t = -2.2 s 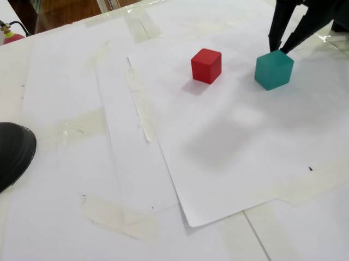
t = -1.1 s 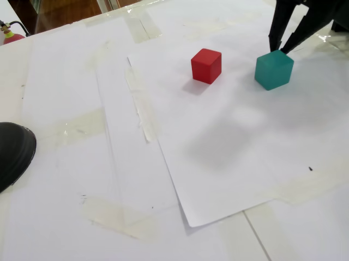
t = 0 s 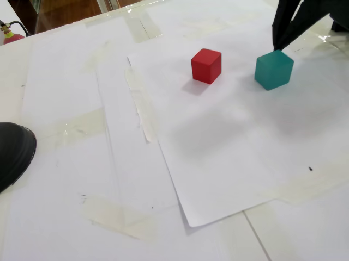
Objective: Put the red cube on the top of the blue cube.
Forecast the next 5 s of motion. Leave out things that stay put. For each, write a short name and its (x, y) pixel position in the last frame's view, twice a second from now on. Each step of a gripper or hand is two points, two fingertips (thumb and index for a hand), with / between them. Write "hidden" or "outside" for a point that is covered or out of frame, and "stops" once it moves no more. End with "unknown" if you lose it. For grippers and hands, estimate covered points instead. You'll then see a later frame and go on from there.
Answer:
black robot gripper: (275, 51)/(278, 52) outside outside outside outside (214, 10)/(216, 11) (210, 30)/(221, 33) (192, 40)/(224, 49) (183, 49)/(226, 64) (183, 59)/(227, 75) (188, 66)/(226, 80)

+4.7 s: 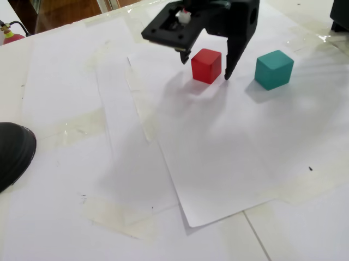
red cube: (206, 66) (207, 66) (211, 67) (217, 64) (225, 37) (249, 8) (284, 0) (298, 6) (292, 26) (282, 44) (274, 46)
black robot gripper: (184, 64)/(226, 79) (190, 68)/(226, 80) (198, 71)/(225, 80) (204, 69)/(228, 77) (212, 40)/(239, 50) outside outside (283, 13)/(311, 27) (276, 29)/(303, 44) (266, 47)/(291, 62) (259, 48)/(284, 64)

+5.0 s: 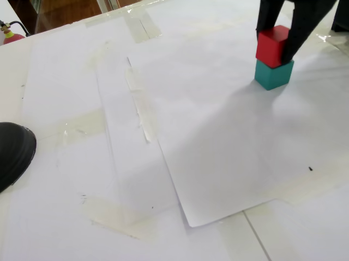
red cube: (274, 46) (274, 47) (105, 48) (235, 47) (278, 47) (278, 47) (278, 47) (278, 47) (300, 66) (269, 70) (219, 42)
teal cube: (274, 70) (274, 70) (104, 71) (232, 70) (274, 70) (274, 70) (274, 70) (274, 70) (274, 70) (242, 58) (200, 30)
black robot gripper: (259, 48)/(284, 64) (259, 48)/(283, 64) (85, 48)/(117, 68) (201, 31)/(249, 70) outside outside outside outside outside outside outside
human hand: outside outside outside outside outside outside outside (332, 48)/(264, 35) (331, 65)/(287, 57) (305, 76)/(273, 71) (328, 84)/(284, 71)

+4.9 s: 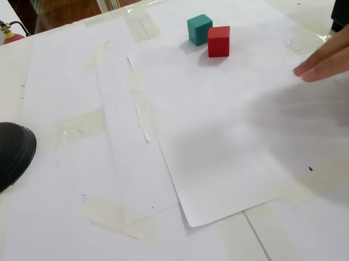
red cube: (219, 41) (219, 47) (238, 77) stops
black robot gripper: outside outside outside outside outside outside (264, 29)/(267, 32) (254, 46)/(256, 49) (244, 55)/(249, 63) (236, 57)/(247, 74) (234, 66)/(245, 85)
human hand: (348, 82)/(303, 78) (242, 94)/(211, 43) outside outside outside outside outside outside outside outside outside

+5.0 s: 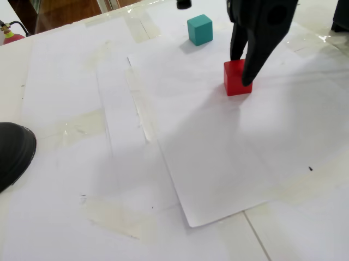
red cube: (238, 77) (238, 77) (238, 77) (240, 77) (239, 72) (231, 47) (217, 24) (204, 9) (197, 5) (197, 5) (196, 8)
black robot gripper: (234, 66)/(245, 85) (231, 67)/(242, 89) (232, 71)/(243, 94) (233, 73)/(244, 93) (233, 69)/(244, 87) (224, 43)/(237, 60) (211, 21)/(223, 37) (198, 6)/(209, 20) (192, 2)/(202, 16) (192, 2)/(203, 15) (191, 4)/(201, 18)

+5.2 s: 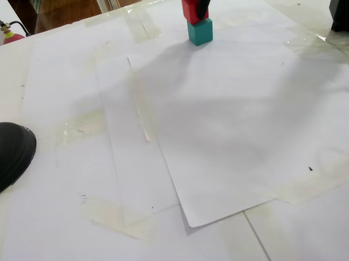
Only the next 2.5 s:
black robot gripper: (190, 5)/(200, 19) (191, 6)/(201, 20) (192, 6)/(202, 21) (193, 7)/(202, 22) (194, 4)/(211, 16) (195, 1)/(220, 11)

